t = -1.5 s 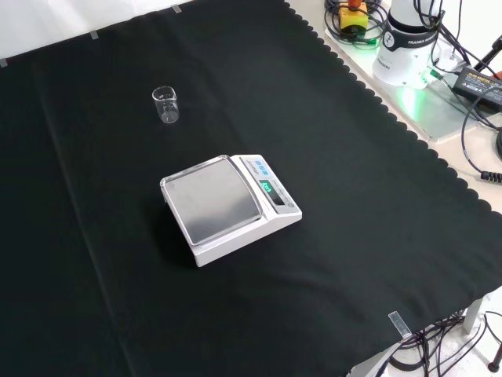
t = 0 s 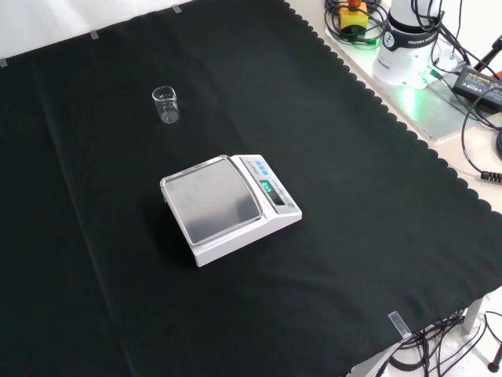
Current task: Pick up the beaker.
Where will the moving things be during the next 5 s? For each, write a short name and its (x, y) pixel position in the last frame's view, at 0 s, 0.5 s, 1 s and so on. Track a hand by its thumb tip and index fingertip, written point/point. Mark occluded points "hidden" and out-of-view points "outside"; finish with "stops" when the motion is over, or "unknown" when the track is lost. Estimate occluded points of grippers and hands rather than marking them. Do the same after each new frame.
white robot hand: outside outside (199, 26)/(131, 16) (183, 42)/(121, 31) (162, 61)/(108, 50) (154, 78)/(106, 68) (164, 90)/(119, 82) (173, 102)/(130, 96) (181, 111)/(137, 104) (184, 114)/(145, 108) (185, 112)/(154, 109)

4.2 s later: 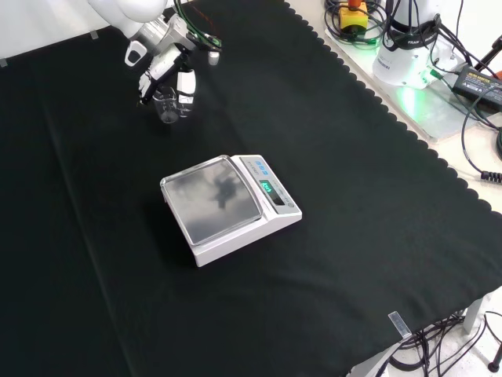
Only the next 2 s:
clear glass beaker: (166, 104) (171, 105) (177, 105) (176, 99) (174, 82)
white robot hand: (184, 115)/(140, 107) (185, 113)/(149, 108) (186, 111)/(158, 109) (187, 104)/(160, 105) (187, 87)/(158, 85)

